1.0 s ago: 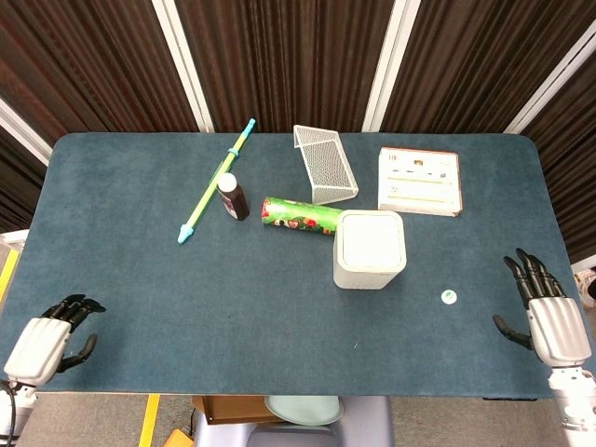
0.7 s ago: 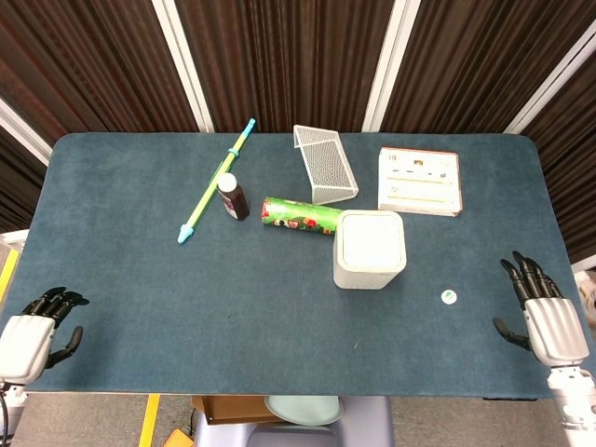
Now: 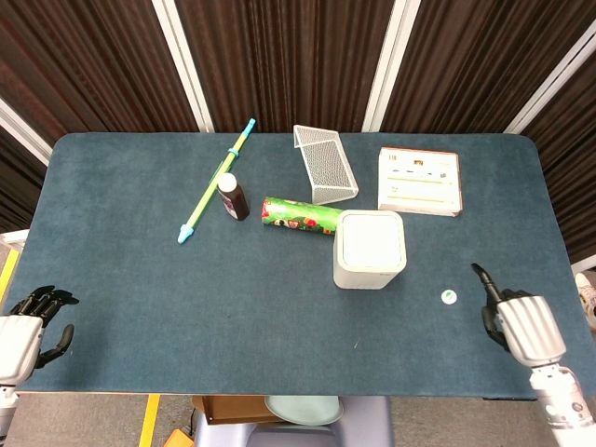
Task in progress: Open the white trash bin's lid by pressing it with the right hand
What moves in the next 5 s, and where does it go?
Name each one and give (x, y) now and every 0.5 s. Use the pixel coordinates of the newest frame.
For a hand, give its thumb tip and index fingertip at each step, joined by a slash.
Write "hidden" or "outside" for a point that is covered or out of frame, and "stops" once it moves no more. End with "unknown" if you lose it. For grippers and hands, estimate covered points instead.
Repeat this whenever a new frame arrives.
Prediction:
right robot hand: (485, 308)/(473, 264) (437, 299)/(417, 262) (408, 294)/(386, 257) (403, 293)/(381, 255) (404, 289)/(383, 251) (433, 276)/(419, 230) (468, 309)/(465, 243) (464, 317)/(455, 271) (458, 315)/(451, 279) (452, 305)/(448, 284) (450, 304)/(447, 287)

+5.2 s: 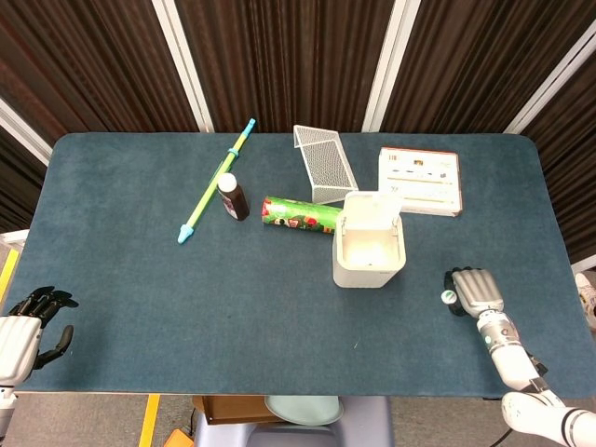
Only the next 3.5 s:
white and green bottle cap: (449, 297) (447, 296) (434, 286) (408, 262) (381, 244) (371, 260) stops
left robot hand: (70, 326)/(77, 305) (70, 326)/(77, 305) (69, 326)/(76, 305) (67, 325)/(74, 304) (64, 325)/(72, 304) (63, 325)/(72, 304) (67, 332)/(75, 310) (59, 323)/(65, 302)
right robot hand: (450, 304)/(447, 288) (448, 303)/(445, 286) (435, 294)/(433, 275) (409, 271)/(407, 251) (386, 255)/(381, 230) (403, 277)/(392, 209) (483, 301)/(488, 237) (487, 305)/(494, 245)

